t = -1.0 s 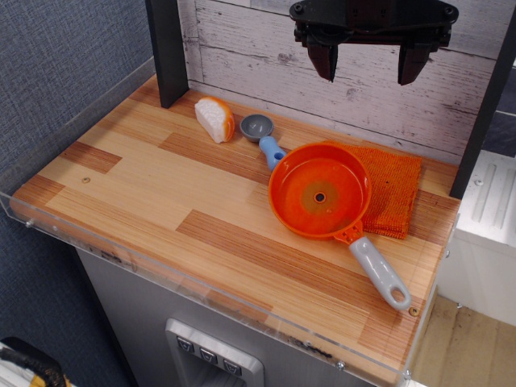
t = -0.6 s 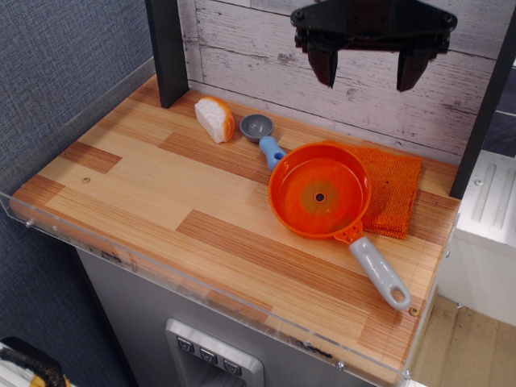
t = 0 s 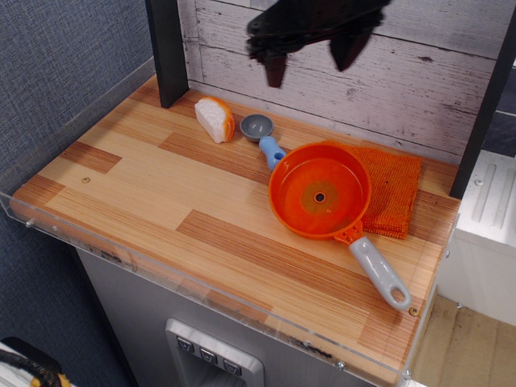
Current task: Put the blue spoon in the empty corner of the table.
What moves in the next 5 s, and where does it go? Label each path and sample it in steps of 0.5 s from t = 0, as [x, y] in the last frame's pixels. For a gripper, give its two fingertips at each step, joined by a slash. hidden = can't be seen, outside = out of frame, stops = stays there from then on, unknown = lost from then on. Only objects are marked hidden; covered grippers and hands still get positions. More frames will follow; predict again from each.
blue-handled spoon with gray bowl: [265, 142] [265, 142] [265, 142] [265, 142] [264, 142] [265, 143] [276, 116] [276, 61] [182, 58] [128, 96] [96, 147]
black robot gripper: [275, 87]/[341, 71] [243, 98]/[300, 80] [226, 133]/[280, 119] [237, 147]/[280, 137] [248, 162]/[280, 155] [254, 168]/[281, 162] [264, 142]/[292, 137] [264, 90]/[295, 85] [170, 90]/[205, 80] [119, 128]/[155, 118] [88, 177]/[120, 167]

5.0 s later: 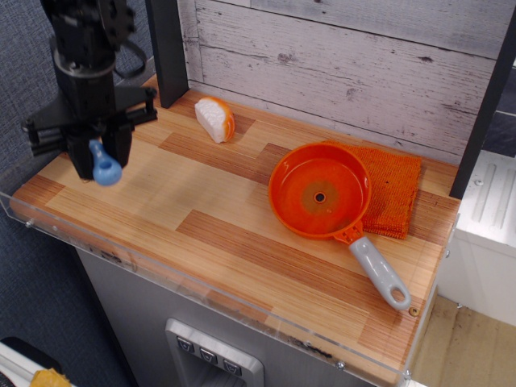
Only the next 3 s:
blue-handled spoon with gray bowl: [96, 147] [109, 177] [117, 184] [127, 189] [133, 195] [137, 201] [140, 207]
black robot gripper: [88, 177]/[120, 167] [96, 208]/[129, 203] [101, 213]/[134, 212] [110, 217]/[144, 219] [117, 197]/[160, 197] [124, 172]/[178, 170] [131, 146]/[196, 142]

